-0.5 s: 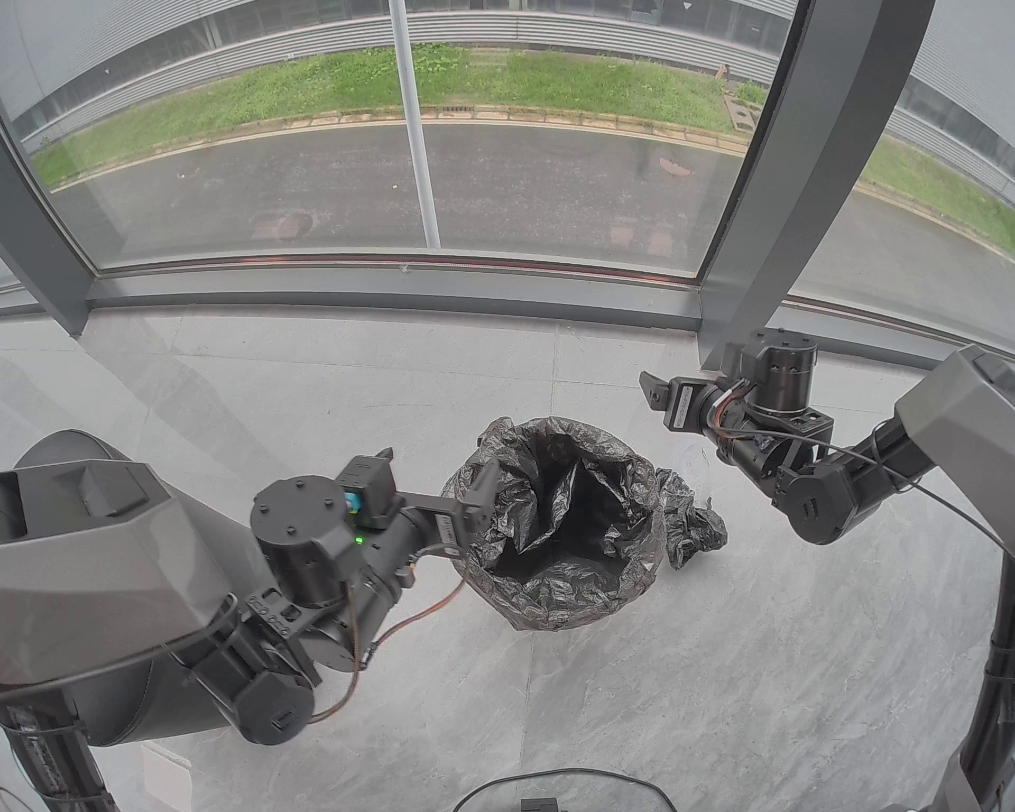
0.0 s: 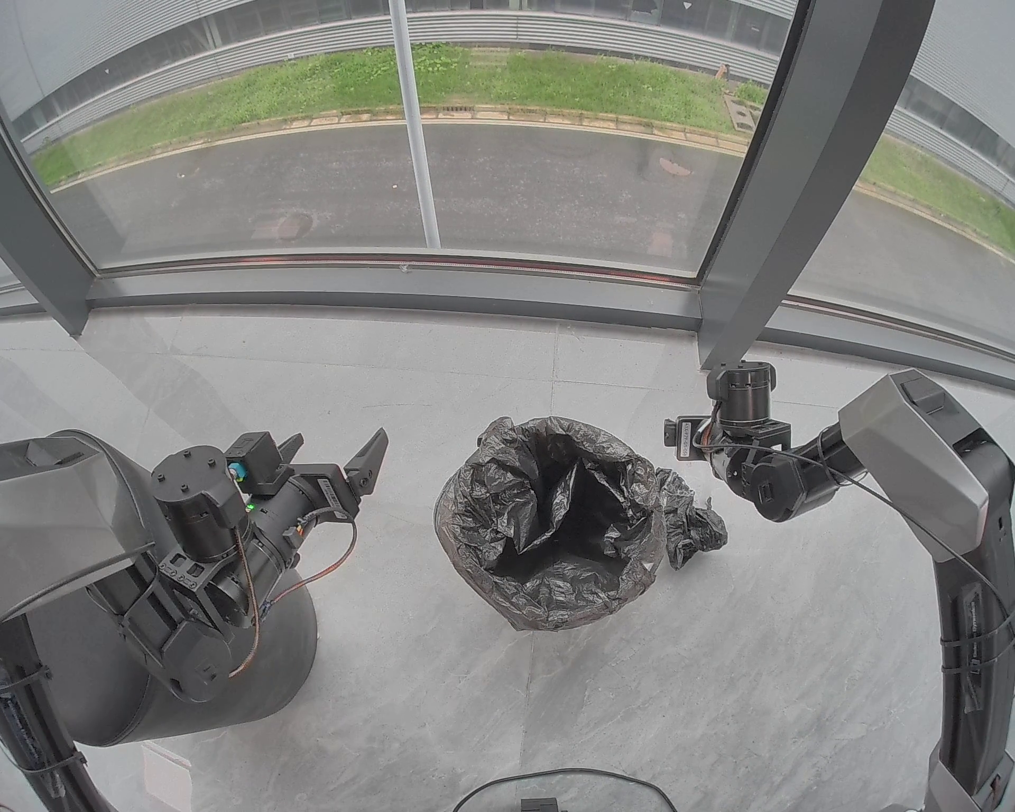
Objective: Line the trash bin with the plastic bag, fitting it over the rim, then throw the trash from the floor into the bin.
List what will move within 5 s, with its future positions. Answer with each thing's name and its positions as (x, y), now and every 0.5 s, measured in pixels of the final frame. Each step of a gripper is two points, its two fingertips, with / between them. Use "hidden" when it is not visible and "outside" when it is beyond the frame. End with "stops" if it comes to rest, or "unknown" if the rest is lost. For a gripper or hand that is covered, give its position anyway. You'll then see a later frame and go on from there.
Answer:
crumpled black plastic trash with white paper: (687, 511) (688, 513) (690, 515) (692, 517) (630, 474) (569, 431) (508, 389) (527, 451) (553, 514) (561, 532) (563, 533)
robot's left gripper: (306, 441)/(383, 438) (294, 442)/(369, 438) (303, 459)/(377, 457) stops
robot's right gripper: (670, 424)/(735, 424) (669, 460)/(730, 454) (677, 477)/(734, 466) (670, 505)/(717, 495) (695, 482)/(699, 481) (665, 303)/(671, 303) (489, 353)/(497, 353) (519, 412)/(526, 412) (535, 481)/(541, 479) (532, 494)/(575, 486) (501, 470)/(586, 457)

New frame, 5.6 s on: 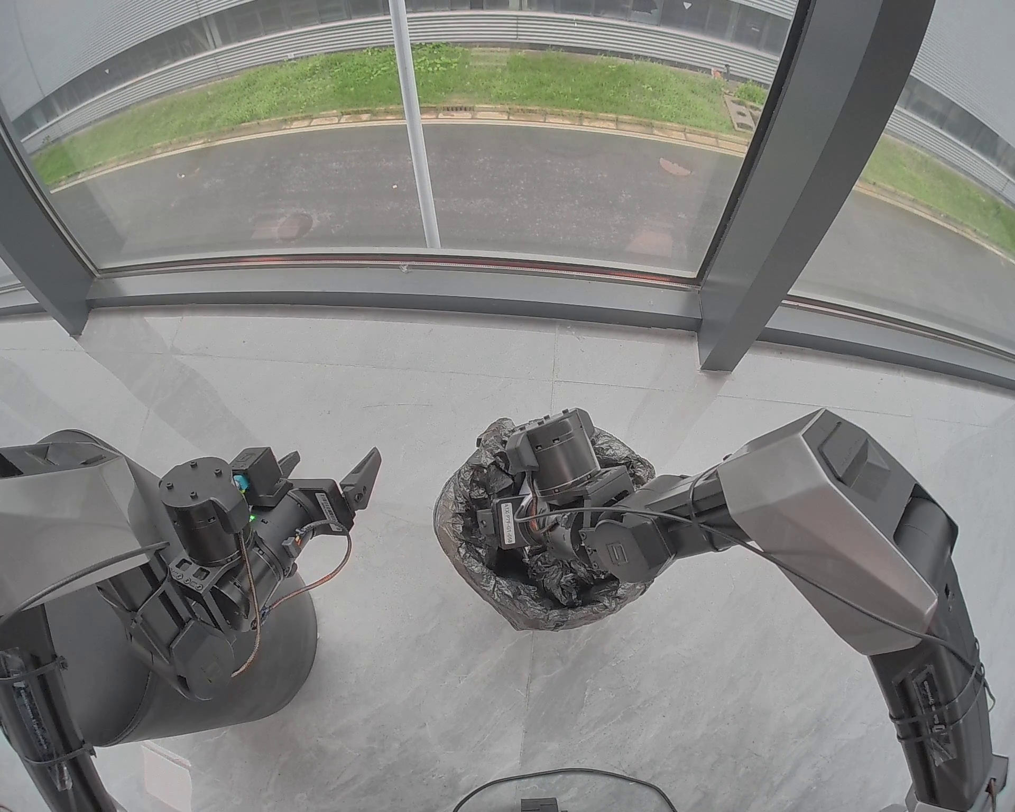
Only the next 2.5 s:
robot's left gripper: (303, 459)/(378, 457) (305, 463)/(379, 462) (304, 462)/(379, 460) (292, 439)/(371, 441) (189, 441)/(269, 443) (81, 549)/(148, 576)
robot's right gripper: (485, 514)/(563, 503) (506, 513)/(578, 505) (511, 465)/(591, 458) (646, 347)/(739, 352) (957, 320)/outside outside

